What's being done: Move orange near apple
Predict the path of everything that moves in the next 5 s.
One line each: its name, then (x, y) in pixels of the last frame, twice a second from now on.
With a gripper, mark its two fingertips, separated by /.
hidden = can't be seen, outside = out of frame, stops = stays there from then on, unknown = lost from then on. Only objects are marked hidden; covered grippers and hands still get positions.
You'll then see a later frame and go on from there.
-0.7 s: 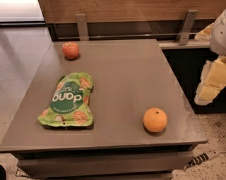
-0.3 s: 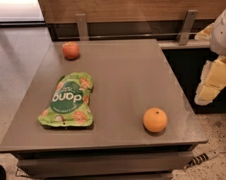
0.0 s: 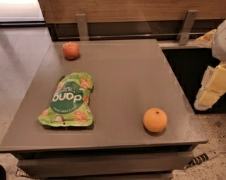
orange: (155, 120) (155, 120) (155, 120) (155, 120) (155, 120) (155, 120) (154, 118) (154, 117) (153, 116) (151, 110) (142, 79)
robot gripper: (194, 43)/(197, 107) (196, 55)/(197, 121) (187, 66)/(187, 129) (175, 76)/(174, 134) (165, 83)/(166, 138) (158, 91)/(159, 141) (150, 100)/(151, 134) (146, 105)/(146, 128) (145, 105)/(145, 127) (143, 99)/(144, 121) (135, 69)/(135, 90)

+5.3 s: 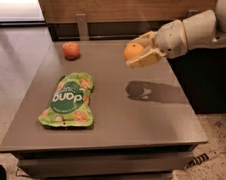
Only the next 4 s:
orange: (134, 53) (121, 38) (118, 32) (112, 39) (107, 46) (100, 51) (97, 52) stops
robot gripper: (127, 45)/(127, 64) (116, 31)/(114, 46) (112, 27)/(110, 37) (107, 34)/(104, 44) (103, 41)/(99, 50) (96, 46)/(93, 55) (94, 47)/(90, 56) (94, 46)/(90, 57) (95, 46)/(90, 58)

